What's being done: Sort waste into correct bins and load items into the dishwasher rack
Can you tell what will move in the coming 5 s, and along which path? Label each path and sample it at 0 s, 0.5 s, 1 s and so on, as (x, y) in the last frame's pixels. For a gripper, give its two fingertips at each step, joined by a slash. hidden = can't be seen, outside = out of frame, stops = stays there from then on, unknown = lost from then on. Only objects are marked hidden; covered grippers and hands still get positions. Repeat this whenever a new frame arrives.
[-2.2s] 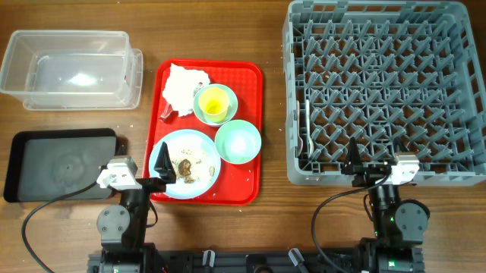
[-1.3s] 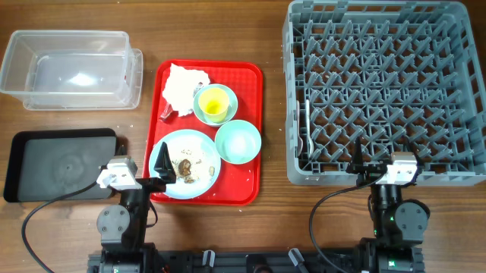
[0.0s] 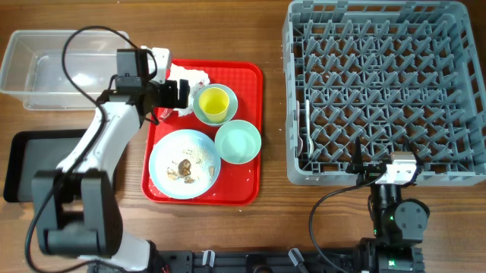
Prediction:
crumpled white napkin: (184, 89) (186, 88) (138, 45) (111, 40) (96, 61) (90, 69) stops
red wrapper: (170, 108) (170, 108) hidden hidden (101, 86) stops
light blue plate: (185, 164) (185, 164) (185, 164) (185, 164) (185, 164) (185, 164) (185, 164) (183, 163) (179, 162) (176, 162) (177, 155)
rice and food scraps: (188, 168) (188, 168) (188, 168) (188, 168) (188, 168) (188, 168) (188, 168) (185, 167) (181, 165) (178, 166) (171, 160)
robot's left gripper: (155, 85)/(189, 89) (177, 100)/(189, 101) (170, 74)/(170, 74) (72, 79)/(82, 77) (128, 98)/(166, 99) (182, 164)/(219, 170) (201, 174)/(232, 181) (198, 173)/(213, 176) (206, 177)/(211, 177) (208, 172)/(208, 172) (207, 159)/(207, 159)

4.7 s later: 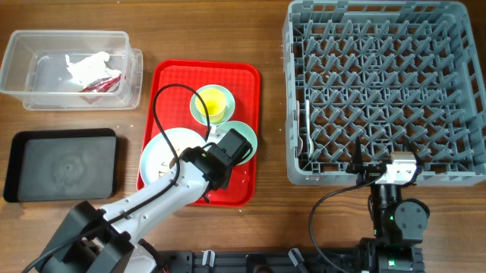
light blue plate: (175, 162) (172, 152) (136, 140) (100, 128) (72, 134) (66, 130) (60, 129) (57, 131) (97, 104) (250, 67) (302, 27)
rice and food scraps: (177, 166) (169, 158) hidden hidden (72, 161) (70, 166) stops
robot's left gripper: (207, 169)/(207, 169) (207, 158)/(207, 158) (209, 147)/(209, 147) (135, 125)/(136, 125) (99, 124)/(99, 124) (81, 118)/(81, 118) (47, 120)/(47, 120) (48, 136)/(48, 136) (95, 117)/(95, 117) (255, 78)/(255, 78) (312, 18)/(312, 18)

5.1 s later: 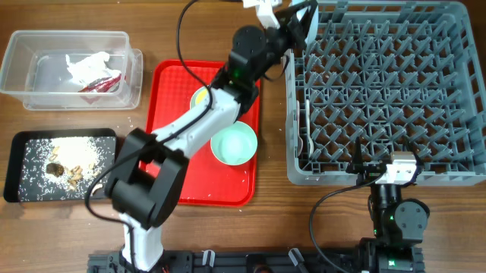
light blue plate: (305, 14) (314, 42) (314, 49) stops
yellow cup: (210, 105) (210, 105) (210, 105) (210, 105) (214, 105) (209, 99) (188, 93) (198, 81) (213, 80) (229, 79) (258, 65)
robot's left gripper: (316, 1)/(316, 1) (311, 27)/(329, 24) (222, 34)/(264, 43) (177, 91)/(201, 96) (198, 99)/(208, 102) (201, 88)/(201, 88) (159, 87)/(159, 87) (190, 72)/(190, 72) (226, 84)/(226, 84) (227, 85)/(227, 85) (164, 46)/(166, 62)
robot's right gripper: (359, 138)/(403, 139) (358, 138)/(403, 139) (358, 138)/(402, 139) (359, 138)/(402, 139) (358, 138)/(402, 139) (358, 138)/(402, 139) (347, 140)/(359, 136) (268, 105)/(271, 77) (230, 111)/(230, 75) (230, 98)/(231, 76) (260, 66)/(267, 55)

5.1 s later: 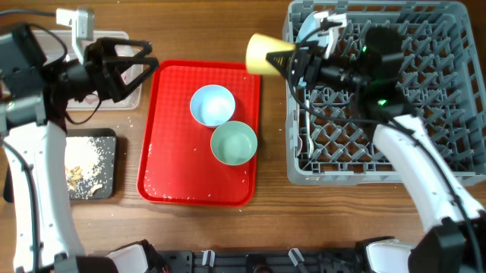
yellow cup: (270, 55) (350, 59) (343, 72) (336, 86) (332, 92) (332, 92) (332, 92) hidden hidden hidden (332, 92)
light blue bowl: (213, 105) (213, 105) (213, 105) (213, 105) (213, 105) (213, 105) (213, 93) (217, 78) (251, 82) (318, 58) (390, 20)
robot's left gripper: (152, 46)/(158, 63) (142, 73)/(163, 78) (142, 76)/(163, 81) (142, 77)/(164, 81) (145, 93)/(183, 98) (177, 100)/(210, 106) (195, 99)/(195, 99) (202, 80)/(202, 80) (193, 77)/(222, 78) (107, 74)/(157, 69) (113, 74)/(162, 68)
robot's right gripper: (269, 57)/(280, 50) (353, 63)/(384, 65) (329, 83)/(354, 85) (324, 80)/(356, 83) (360, 81)/(406, 84) (358, 100)/(404, 101) (337, 97)/(378, 97) (226, 81)/(255, 78) (255, 73)/(255, 73) (384, 56)/(385, 56) (399, 11)/(400, 11)

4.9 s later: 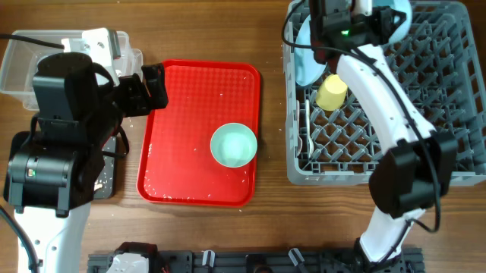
light blue bowl: (391, 19) (381, 29) (373, 35) hidden hidden hidden (347, 61) stops
mint green bowl: (234, 145) (234, 145) (234, 145) (234, 145) (234, 145) (234, 145) (234, 145) (234, 145) (235, 125) (245, 110) hidden
robot's left gripper: (113, 73)/(162, 68) (113, 75)/(162, 70) (113, 75)/(162, 70) (113, 72)/(161, 67) (112, 72)/(161, 67) (113, 76)/(162, 71) (73, 90)/(125, 79) stops
robot's right gripper: (403, 15)/(403, 15) (392, 38)/(392, 38) (400, 43)/(400, 43) (365, 52)/(385, 50) (348, 54)/(381, 54) (295, 66)/(337, 62) (230, 142)/(252, 126) (235, 136)/(251, 122) (244, 122)/(244, 122) (317, 88)/(317, 88) (381, 91)/(382, 91)

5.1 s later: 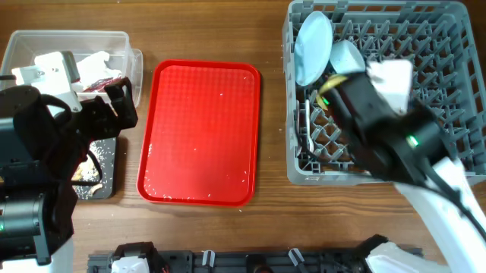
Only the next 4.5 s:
mint green bowl: hidden (372, 118) (375, 124) (368, 123) (352, 129) (334, 139) (328, 142) stops
robot's left gripper: (78, 92)/(129, 82) (78, 91)/(129, 82) (77, 92)/(128, 82) (80, 92)/(131, 83) (81, 92)/(131, 83) (81, 91)/(131, 83) (81, 91)/(132, 84) (93, 106)/(143, 103) (92, 161)/(147, 166) (143, 150)/(181, 161)
robot's right gripper: (398, 109)/(399, 109) (383, 120)/(383, 120) (385, 123)/(385, 123) (379, 113)/(379, 113) (353, 115)/(354, 115) (328, 137)/(345, 120) (292, 97)/(325, 93) (317, 120)/(367, 123) (273, 113)/(320, 114) (238, 90)/(279, 91)

